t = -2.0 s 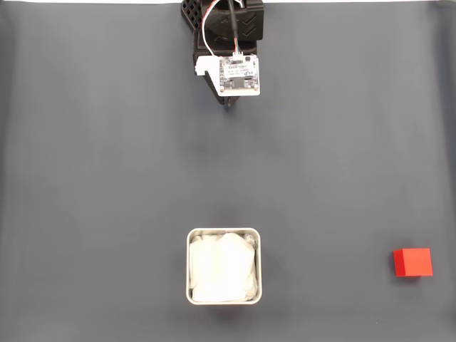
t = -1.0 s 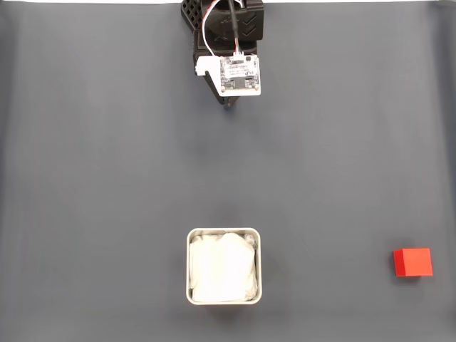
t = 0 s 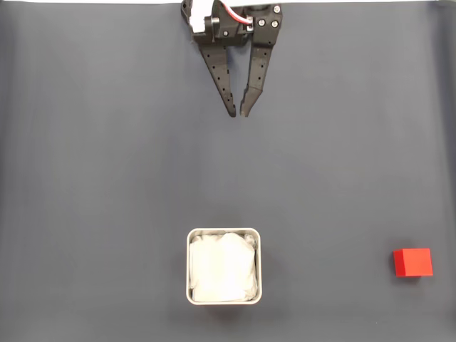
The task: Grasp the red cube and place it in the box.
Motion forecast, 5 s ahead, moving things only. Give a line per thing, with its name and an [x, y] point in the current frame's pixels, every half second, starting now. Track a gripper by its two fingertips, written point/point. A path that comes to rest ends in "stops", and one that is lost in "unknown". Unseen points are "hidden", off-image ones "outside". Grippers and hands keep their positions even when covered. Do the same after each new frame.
black robot gripper: [234, 116]/[244, 116] [233, 125]/[243, 126] [273, 140]/[283, 140] [322, 152]/[330, 149] [351, 176]/[360, 172] [375, 202]/[385, 198] [395, 225]/[416, 215] [393, 233]/[432, 212] [395, 244]/[437, 219] [398, 253]/[440, 227] [398, 259]/[440, 233]

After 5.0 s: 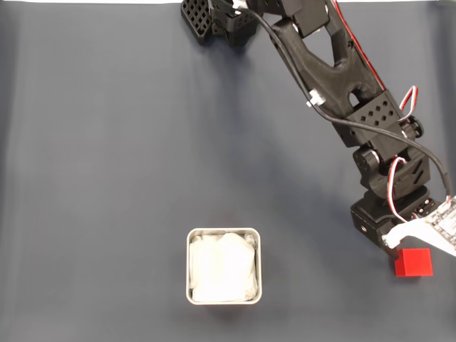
red cube: [413, 262] [413, 262] [413, 262] [413, 262] [418, 259] [422, 256] [423, 256] [423, 256] [426, 255] [430, 254] [412, 248]
black robot gripper: [398, 259]/[440, 233] [398, 266]/[440, 238] [393, 273]/[436, 246] [398, 277]/[440, 249] [408, 274]/[444, 248] [414, 272]/[442, 248] [413, 269]/[437, 248] [407, 264]/[434, 245] [408, 262]/[436, 243] [410, 261]/[440, 241] [390, 257]/[424, 236]

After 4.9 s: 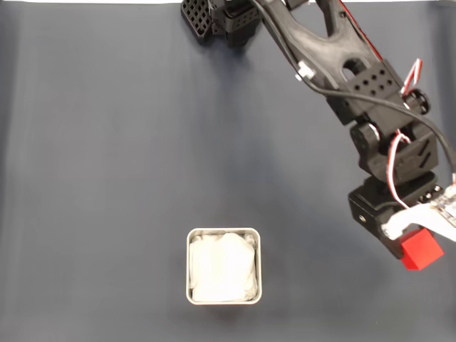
red cube: [421, 249] [376, 244] [331, 240] [289, 238] [255, 241] [240, 249] [233, 257] [228, 264] [227, 269] [213, 257] [214, 257]
black robot gripper: [400, 259]/[432, 237] [353, 252]/[391, 233] [308, 246]/[349, 232] [268, 242]/[310, 237] [234, 243]/[276, 244] [221, 250]/[261, 254] [214, 258]/[253, 262] [209, 264]/[249, 269] [209, 267]/[252, 272] [209, 268]/[285, 261] [209, 267]/[293, 257]

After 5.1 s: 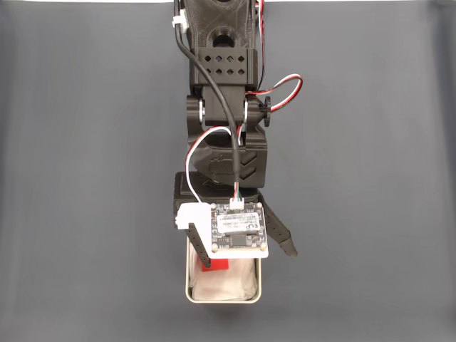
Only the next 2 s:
black robot gripper: [209, 267]/[294, 256] [208, 268]/[280, 262] [213, 206]/[224, 209] [216, 164]/[225, 166] [220, 122]/[226, 123]

